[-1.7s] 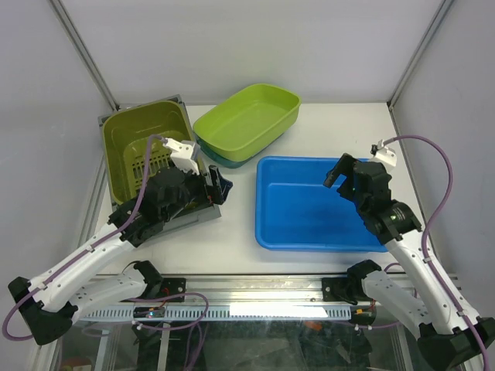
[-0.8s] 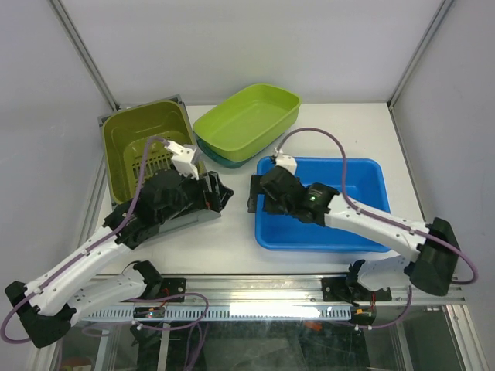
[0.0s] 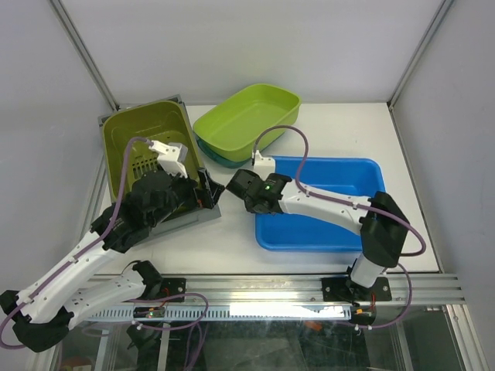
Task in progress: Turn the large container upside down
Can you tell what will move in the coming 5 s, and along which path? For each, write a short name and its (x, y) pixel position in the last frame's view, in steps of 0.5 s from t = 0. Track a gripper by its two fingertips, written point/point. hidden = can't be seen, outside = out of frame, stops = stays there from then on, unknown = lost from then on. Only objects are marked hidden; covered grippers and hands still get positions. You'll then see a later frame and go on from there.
large blue plastic tub: (322, 203) (307, 190) (292, 176) (293, 167) (298, 162) (290, 164) (294, 177) (293, 191) (291, 200) (290, 205) (301, 207)
robot's left gripper: (197, 182)/(223, 186) (201, 180)/(227, 184) (200, 170)/(227, 174) (194, 164)/(222, 168) (196, 165)/(223, 169) (199, 166)/(227, 170) (206, 168)/(233, 173) (215, 170)/(241, 176) (224, 176)/(249, 183) (234, 195)/(258, 201) (236, 200)/(261, 204)
robot's right gripper: (256, 203)/(261, 204) (275, 173)/(279, 174) (285, 148)/(289, 150) (295, 125)/(295, 129) (307, 122)/(305, 126) (307, 122)/(305, 126) (340, 147)/(337, 151) (355, 165)/(360, 188) (365, 173)/(382, 194) (321, 176)/(341, 181) (334, 188)/(359, 198)

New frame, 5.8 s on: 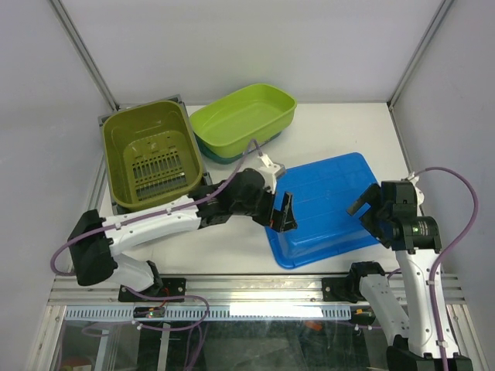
large blue plastic tub: (324, 210) (325, 203) (326, 195) (326, 189) (326, 189) (326, 189) (328, 188) (331, 186) (336, 184) (341, 180) (341, 179)
robot's left gripper: (274, 214)/(296, 224) (264, 197)/(287, 204) (261, 200)/(284, 207) (248, 193)/(271, 198) (253, 181)/(277, 184) (266, 170)/(291, 175) (261, 168)/(285, 175) (268, 181)/(289, 188) (266, 185)/(286, 194) (263, 183)/(283, 192) (272, 169)/(293, 177)
robot's right gripper: (351, 212)/(374, 232) (353, 216)/(362, 226) (373, 193)/(375, 196) (347, 170)/(356, 177) (329, 197)/(342, 206) (345, 194)/(358, 206) (354, 194)/(362, 202) (361, 190)/(369, 199) (367, 187)/(375, 196) (374, 174)/(388, 189) (360, 184)/(377, 201)

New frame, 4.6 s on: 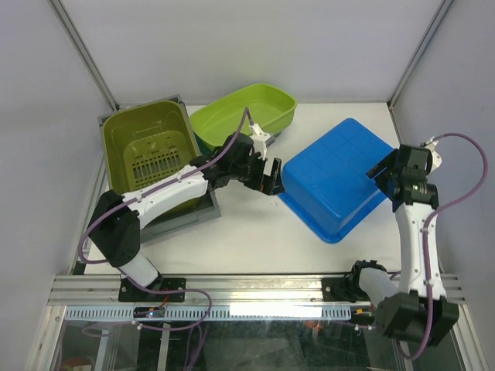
large blue plastic tub: (341, 179) (341, 179) (341, 179) (341, 179) (341, 179) (341, 179) (341, 179) (341, 179) (344, 177) (353, 176) (362, 177)
robot's left gripper: (263, 181)/(284, 190) (271, 170)/(292, 177) (263, 168)/(284, 176) (262, 169)/(283, 177) (259, 162)/(280, 165) (252, 170)/(273, 172) (257, 167)/(277, 169) (273, 159)/(293, 162) (285, 166)/(305, 170) (314, 193)/(332, 202) (299, 185)/(318, 197)
robot's right gripper: (374, 174)/(389, 189) (358, 183)/(376, 201) (354, 183)/(371, 202) (351, 183)/(368, 201) (354, 178)/(373, 198) (344, 182)/(363, 198) (350, 188)/(366, 202) (361, 192)/(371, 201) (374, 188)/(375, 190) (388, 167)/(392, 172) (375, 165)/(392, 179)

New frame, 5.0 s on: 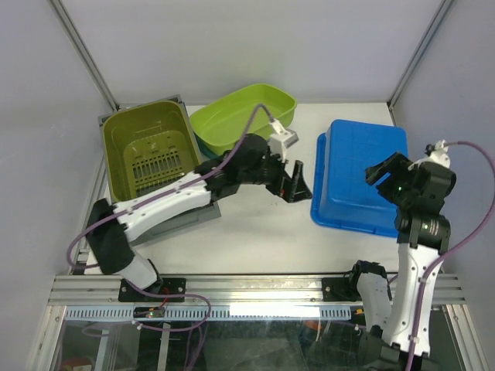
large blue plastic tub: (363, 177) (364, 175) (368, 166) (370, 160) (372, 156) (378, 143) (381, 140) stops
robot's left gripper: (293, 182)/(312, 195) (255, 183)/(276, 194) (249, 190)/(270, 200) (240, 194)/(263, 204) (236, 194)/(259, 202) (232, 196)/(256, 203) (234, 190)/(259, 198) (233, 140)/(260, 149) (234, 117)/(256, 129) (247, 129)/(261, 138) (260, 132)/(261, 133)
robot's right gripper: (368, 170)/(385, 182) (341, 209)/(353, 224) (367, 178)/(382, 197) (351, 166)/(365, 180) (331, 185)/(345, 200) (342, 161)/(357, 177) (362, 156)/(376, 173) (361, 161)/(378, 177) (344, 192)/(361, 209) stops

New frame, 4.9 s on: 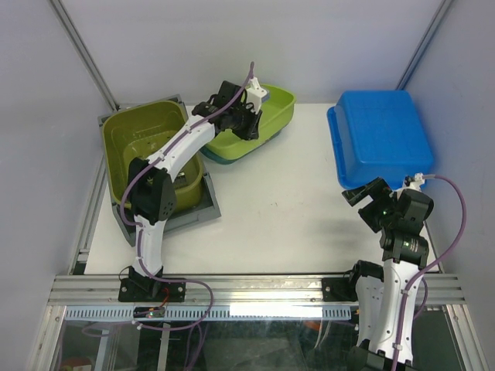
lime green plastic tub: (244, 121) (254, 111) (289, 92) (308, 147) (305, 166) (294, 171) (283, 177) (276, 177) (286, 179) (303, 178) (294, 174)
robot's left gripper: (256, 136)/(258, 137) (267, 121)/(268, 121) (283, 107)/(284, 107) (302, 153)/(302, 153) (292, 152)/(291, 152) (281, 159)/(281, 158) (273, 174)/(269, 160) (262, 176)/(275, 164) (268, 187)/(290, 183) (274, 185)/(297, 188) (269, 179)/(293, 185)
robot's right gripper: (344, 192)/(359, 210) (344, 190)/(358, 207) (357, 177)/(373, 195) (391, 164)/(415, 184) (391, 167)/(415, 187) (388, 171)/(412, 191) (375, 176)/(398, 194) (364, 181)/(385, 198) (361, 181)/(382, 197) stops

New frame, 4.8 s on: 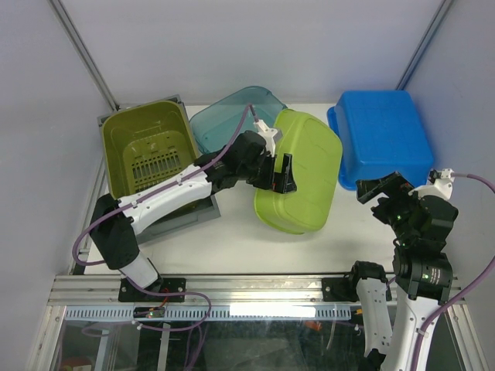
lime green plastic tub: (299, 172) (285, 179) (277, 183) (277, 180) (267, 176) (258, 174) (260, 174) (257, 174) (268, 176) (285, 184) (285, 188)
robot's left gripper: (271, 182)/(295, 187) (268, 176)/(286, 174) (249, 174)/(269, 170) (246, 170)/(272, 173) (239, 161)/(267, 164) (237, 162)/(254, 157) (238, 172)/(255, 165) (232, 173)/(251, 168) (232, 180)/(252, 174) (257, 189)/(278, 186) (253, 195)/(272, 187)
robot's right gripper: (359, 181)/(380, 197) (359, 181)/(380, 197) (358, 181)/(380, 197) (357, 180)/(378, 195) (355, 180)/(376, 195) (353, 180)/(374, 195) (321, 188)/(334, 195) (264, 217)/(280, 214) (230, 241)/(246, 231) (260, 216)/(278, 216) (257, 233)/(272, 239)

